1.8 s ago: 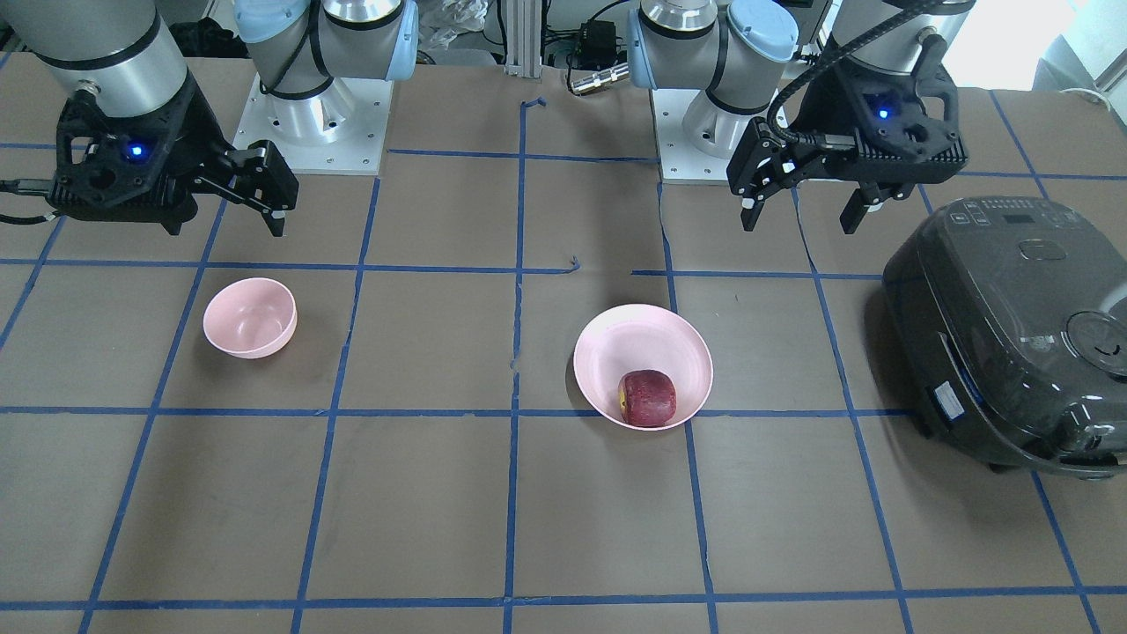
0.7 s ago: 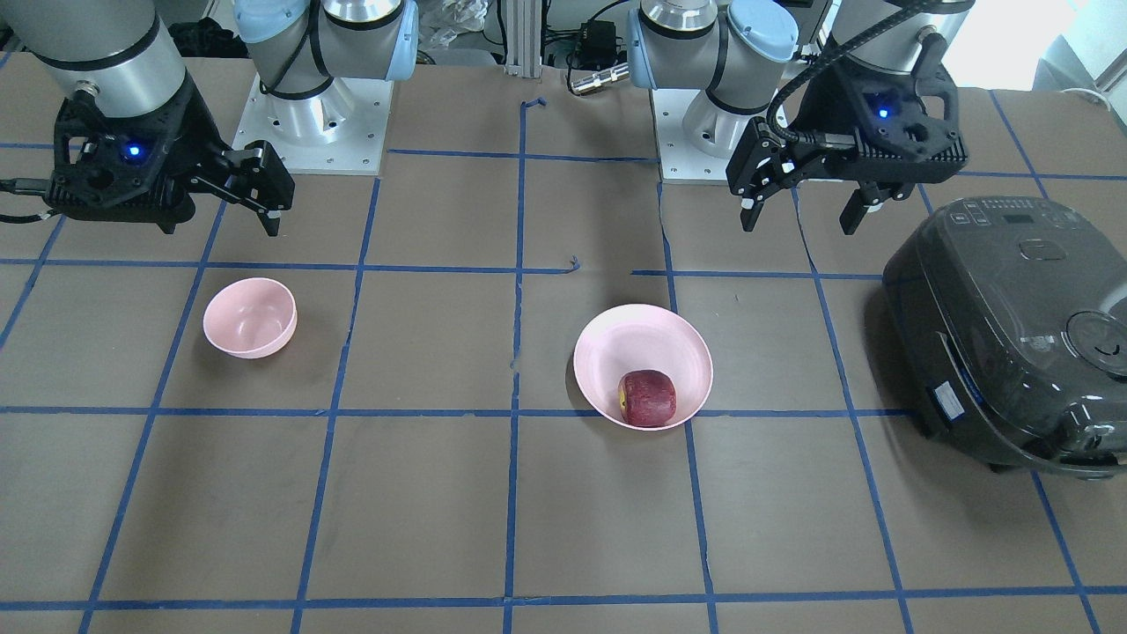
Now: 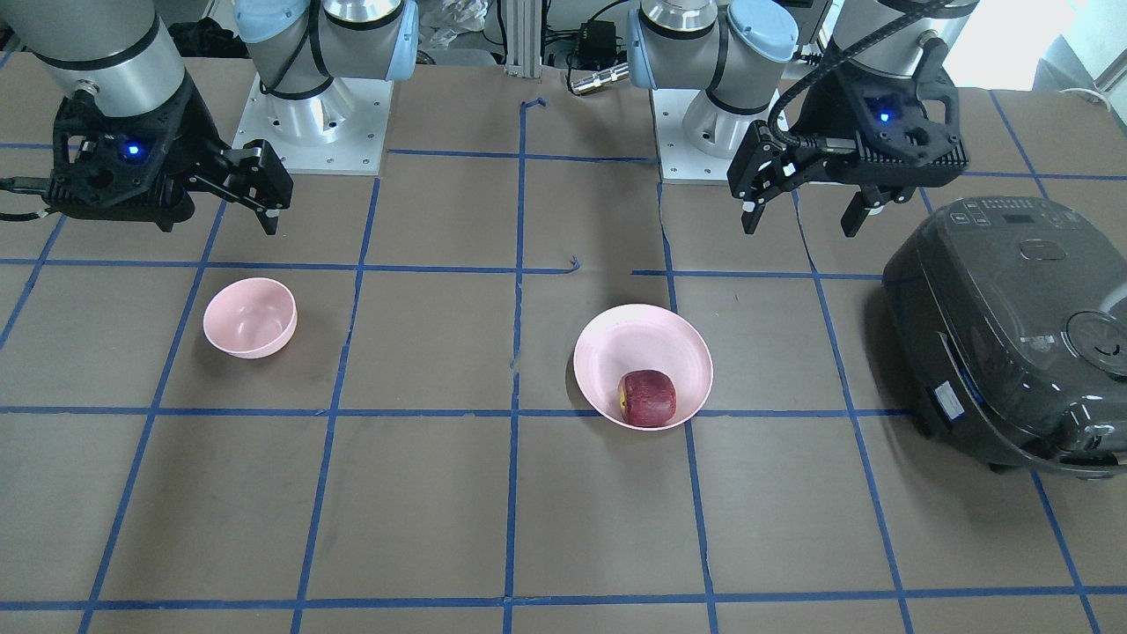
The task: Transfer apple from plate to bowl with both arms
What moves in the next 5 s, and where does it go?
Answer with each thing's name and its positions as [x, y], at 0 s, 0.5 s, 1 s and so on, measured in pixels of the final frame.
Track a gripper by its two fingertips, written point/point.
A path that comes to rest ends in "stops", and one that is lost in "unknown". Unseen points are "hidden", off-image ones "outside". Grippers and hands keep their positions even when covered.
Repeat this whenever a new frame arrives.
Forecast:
small pink bowl: [250, 317] [250, 317] [250, 317] [250, 317] [250, 317] [250, 317] [250, 317] [250, 317] [252, 316] [258, 316] [314, 325]
robot's right gripper: [269, 226]/[175, 223] [266, 229]/[171, 226] [265, 231]/[171, 228] [266, 231]/[171, 228] [244, 246]/[151, 247] [187, 304]/[106, 315] [211, 317]/[145, 329] [240, 314]/[181, 326] [245, 315]/[197, 324] [224, 322]/[220, 323] [238, 333]/[235, 333]

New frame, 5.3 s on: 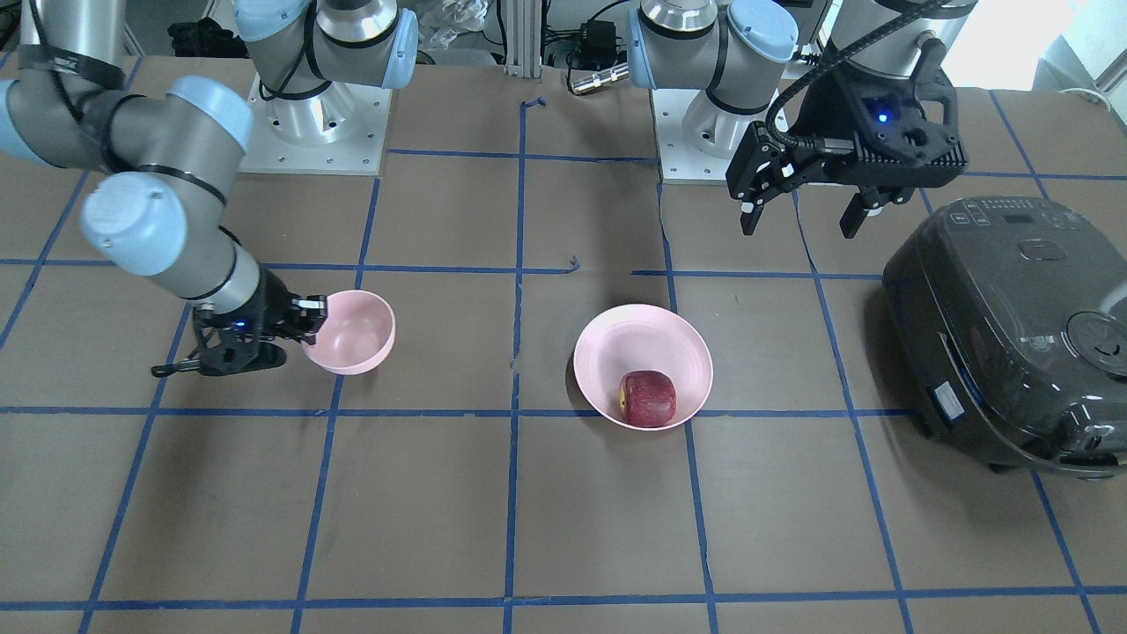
small pink bowl: [349, 331] [385, 334] [419, 336] stops
dark red apple: [646, 398] [646, 398] [646, 398] [646, 398] [646, 398] [646, 398] [646, 398] [648, 398] [653, 400] [659, 401] [604, 386]
robot's left gripper: [841, 231]/[750, 230] [842, 230]/[751, 229] [842, 231]/[751, 229] [840, 238]/[749, 238] [771, 298]/[690, 296] [715, 359]/[647, 355] [686, 383]/[622, 376] [680, 397]/[617, 390] [678, 407]/[619, 399] [686, 411]/[634, 404] [657, 394]/[602, 387]
robot's right gripper: [309, 336]/[307, 336] [379, 331]/[376, 332] [389, 332]/[373, 334] [390, 328]/[322, 337] [308, 305]/[224, 310] [236, 257]/[145, 254] [255, 234]/[165, 233] [275, 223]/[184, 224] stops

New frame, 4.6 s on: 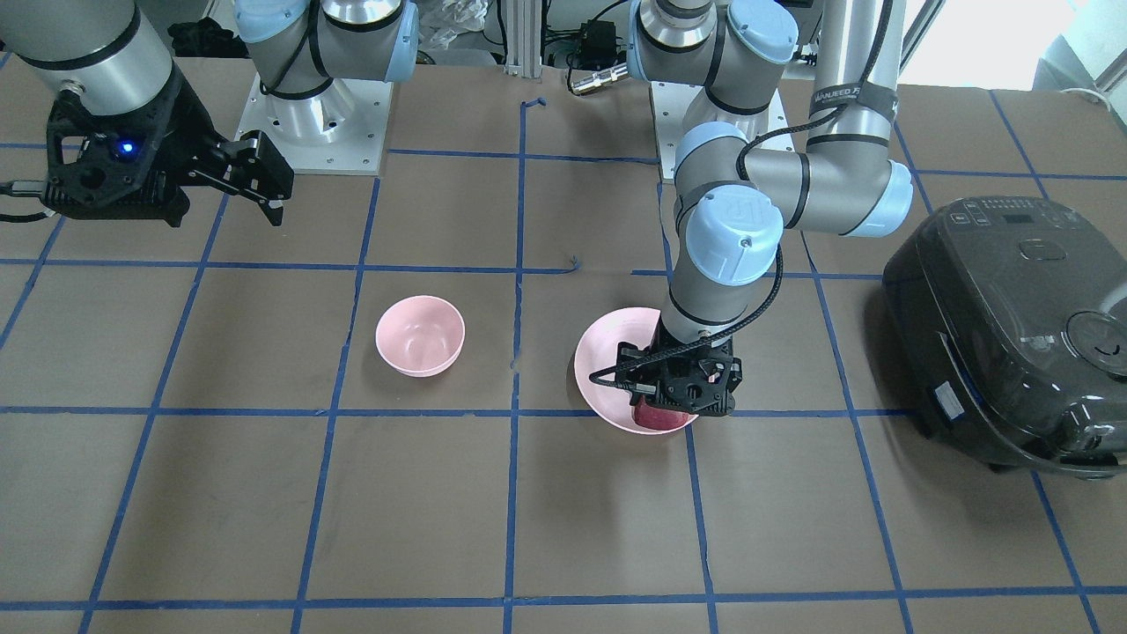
dark red apple: [660, 402] [587, 381] [493, 341] [455, 332] [421, 325] stops
robot's left gripper: [689, 408]/[636, 402] [633, 389]/[577, 382] [525, 347]/[470, 342] [458, 328]/[403, 322] [448, 330]/[395, 325] [447, 337]/[394, 332] [448, 340]/[396, 335] [448, 340]/[395, 336] [454, 336]/[386, 331] [475, 336]/[403, 329] [622, 322]/[544, 315]

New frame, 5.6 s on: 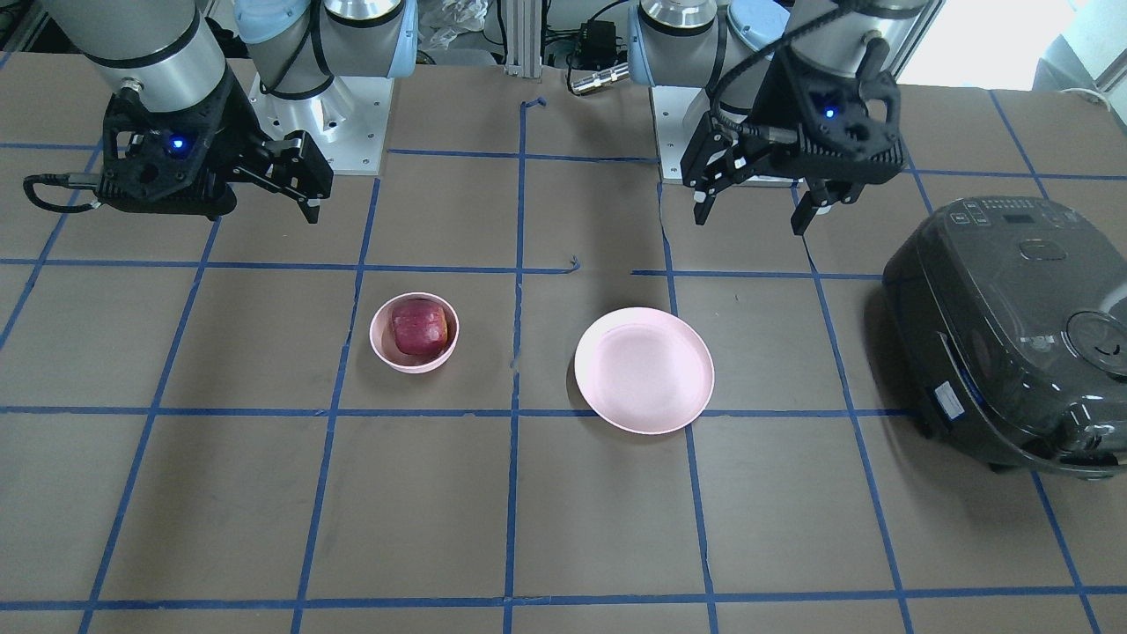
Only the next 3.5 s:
robot's left gripper: [790, 230]/[701, 222] [830, 221]/[739, 218] [850, 217]/[760, 214] [849, 210]/[760, 207] stops

